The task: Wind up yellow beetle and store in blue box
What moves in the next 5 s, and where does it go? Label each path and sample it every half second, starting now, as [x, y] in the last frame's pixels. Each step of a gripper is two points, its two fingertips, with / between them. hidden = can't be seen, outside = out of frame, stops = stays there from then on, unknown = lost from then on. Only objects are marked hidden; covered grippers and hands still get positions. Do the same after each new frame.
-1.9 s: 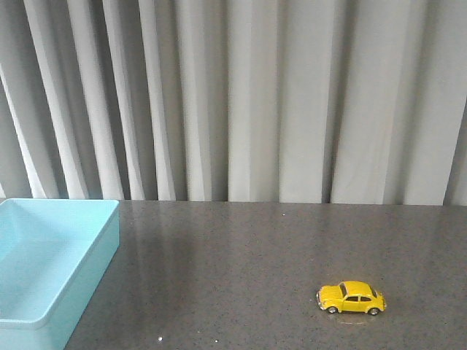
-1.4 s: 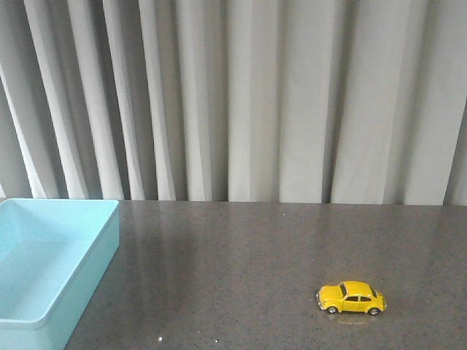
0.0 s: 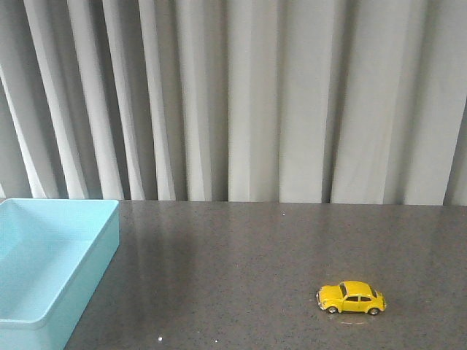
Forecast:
yellow toy beetle car: [352, 297] [352, 297] [352, 297] [352, 297] [352, 297] [352, 297] [348, 298] [366, 299] [384, 299] [329, 296] [270, 292]
robot's right gripper: outside outside outside [435, 310]/outside [370, 271]/[408, 272] [350, 275]/[384, 279] [338, 285]/[369, 289] [336, 290]/[367, 294] [376, 291]/[407, 297] [432, 293]/[466, 300] [435, 242]/outside

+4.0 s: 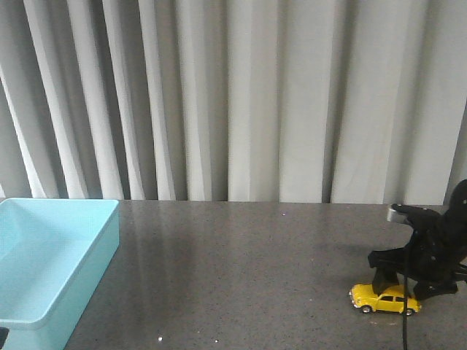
yellow toy beetle car: [385, 299] [326, 296] [267, 292] [169, 288] [156, 287] [144, 286] [144, 286] [144, 286] [144, 293] [98, 242] [52, 228]
robot's left gripper: outside outside outside outside outside [84, 276]/[108, 308] [133, 270]/[145, 295] [141, 276]/[151, 298] [149, 286]/[155, 301] [138, 241]/[150, 254] [15, 203]/[38, 209]
robot's right gripper: [379, 291]/[411, 297] [432, 293]/[466, 300] [436, 240]/outside [457, 287]/outside outside outside/[462, 346] stops

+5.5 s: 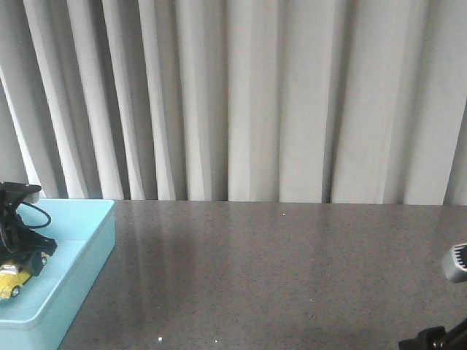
yellow toy beetle car: [20, 274] [24, 284] [27, 292] stops
robot's left gripper: [12, 267]/[34, 269] [12, 274]/[43, 276] outside/[34, 245] outside outside outside outside outside outside outside outside
robot's right gripper: outside/[463, 348] outside/[463, 348] outside/[463, 348] outside/[463, 348] outside/[463, 348] outside/[463, 348] outside/[452, 348] outside outside stops

